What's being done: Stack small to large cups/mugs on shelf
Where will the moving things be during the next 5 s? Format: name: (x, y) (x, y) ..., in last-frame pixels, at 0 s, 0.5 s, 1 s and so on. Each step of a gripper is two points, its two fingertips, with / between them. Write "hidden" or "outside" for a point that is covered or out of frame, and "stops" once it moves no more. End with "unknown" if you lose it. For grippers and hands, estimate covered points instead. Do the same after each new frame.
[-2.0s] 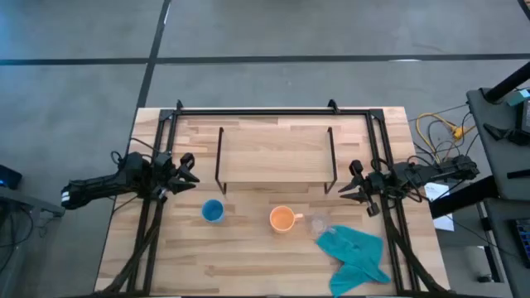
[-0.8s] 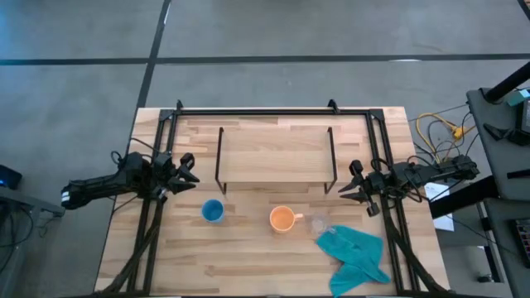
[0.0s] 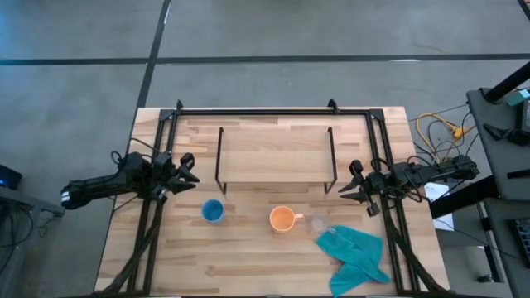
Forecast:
robot's left gripper: (201, 183)/(199, 187) (202, 183)/(199, 187) (202, 183)/(199, 187) (201, 183)/(199, 186) (203, 166)/(201, 170) (202, 155)/(201, 158) (211, 152)/(211, 156) (225, 157)/(224, 161) (227, 162)/(226, 165) (229, 162)/(228, 168) (242, 173)/(240, 180)
robot's right gripper: (340, 196)/(338, 192) (340, 195)/(338, 192) (340, 195)/(339, 192) (342, 192)/(340, 188) (355, 170)/(353, 168) (344, 176)/(343, 173) (341, 175)/(340, 171) (334, 178)/(334, 173) (330, 179)/(330, 175) (331, 180)/(329, 174) (337, 197)/(335, 188)

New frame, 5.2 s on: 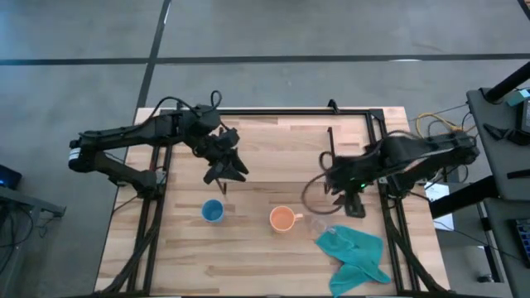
robot's left gripper: (249, 174)/(247, 180) (245, 170)/(242, 177) (235, 167)/(230, 174) (232, 166)/(227, 173) (233, 166)/(228, 173) (237, 167)/(233, 174) (259, 178)/(255, 184) (272, 188)/(268, 195) (291, 205)/(288, 213) (307, 214)/(305, 221) (311, 220)/(310, 226)
robot's right gripper: (333, 205)/(332, 196) (321, 216)/(321, 209) (319, 218)/(318, 212) (317, 219)/(317, 213) (318, 218)/(317, 212) (320, 220)/(319, 215) (328, 227)/(327, 222) (330, 220)/(331, 214) (341, 237)/(343, 231) (340, 247)/(342, 242) (338, 250)/(342, 245)

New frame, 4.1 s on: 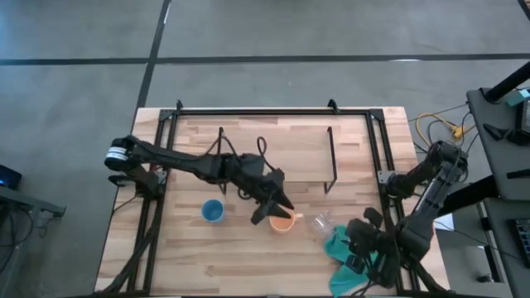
robot's left gripper: (295, 209)/(292, 217) (310, 217)/(308, 224) (310, 221)/(309, 228) (314, 225)/(313, 232) (316, 224)/(315, 231) (318, 225)/(317, 232) (316, 227)/(316, 234) (317, 227)/(316, 234) (317, 227)/(316, 234) (316, 229)/(314, 236) (315, 231)/(313, 238)
robot's right gripper: (342, 240)/(344, 235) (339, 248)/(342, 243) (338, 250)/(342, 245) (337, 249)/(341, 245) (336, 249)/(340, 245) (336, 250)/(340, 246) (335, 250)/(339, 246) (333, 246)/(337, 243) (329, 243)/(333, 241) (325, 237)/(329, 236) (325, 233)/(330, 233)

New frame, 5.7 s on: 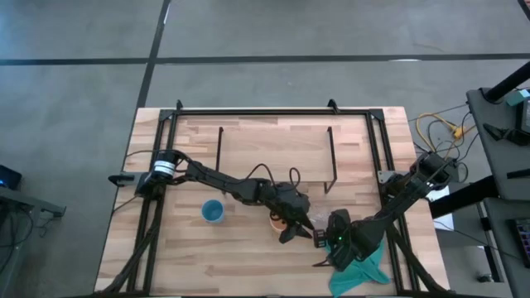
clear plastic cup: (320, 220) (320, 223) (324, 219) (328, 215) (329, 216) (324, 213) (323, 212) (323, 212) (323, 211) (322, 208) (319, 204)
robot's left gripper: (314, 231)/(312, 239) (314, 231)/(312, 239) (313, 226)/(311, 234) (313, 222)/(312, 230) (314, 218)/(313, 226) (315, 216)/(314, 223) (314, 220)/(314, 220) (314, 220)/(314, 220) (315, 220)/(315, 220) (315, 218)/(315, 218) (315, 214)/(315, 214)

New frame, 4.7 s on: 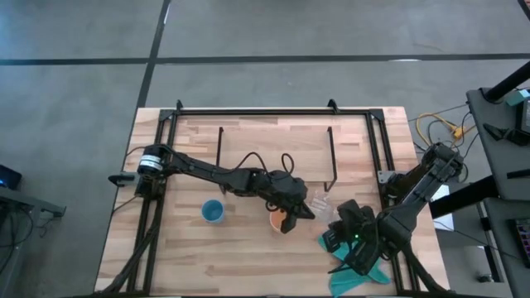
clear plastic cup: (322, 207) (317, 203) (301, 194) (267, 177) (241, 163) (237, 155) stops
robot's left gripper: (315, 215)/(315, 215) (310, 212)/(310, 212) (298, 207)/(298, 207) (257, 186)/(257, 186) (233, 177)/(233, 177) (229, 163)/(229, 163) (227, 162)/(227, 162) (231, 160)/(231, 160) (233, 160)/(233, 163) (237, 151)/(237, 155) (235, 163)/(235, 167)
robot's right gripper: (328, 225)/(331, 224) (327, 229)/(332, 226) (327, 230)/(330, 227) (329, 226)/(332, 223) (324, 218)/(327, 215) (324, 217)/(326, 214) (323, 217)/(326, 214) (322, 214)/(324, 211) (322, 214)/(324, 211) (322, 214)/(324, 211) (314, 218)/(315, 215)

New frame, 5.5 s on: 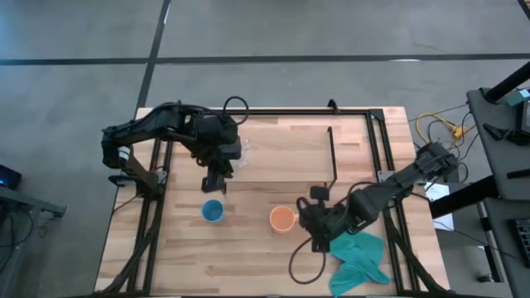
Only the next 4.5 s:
orange mug: (283, 219) (283, 219) (283, 219) (283, 219) (283, 219) (283, 219) hidden (284, 213) (283, 202) (281, 183)
robot's right gripper: (302, 223)/(302, 219) (288, 222)/(288, 218) (287, 224)/(286, 215) (288, 232)/(286, 222) (287, 233)/(286, 223) (287, 232)/(286, 223) (278, 233)/(277, 226) (282, 229)/(282, 228) (277, 206)/(277, 206) (275, 190)/(275, 190)

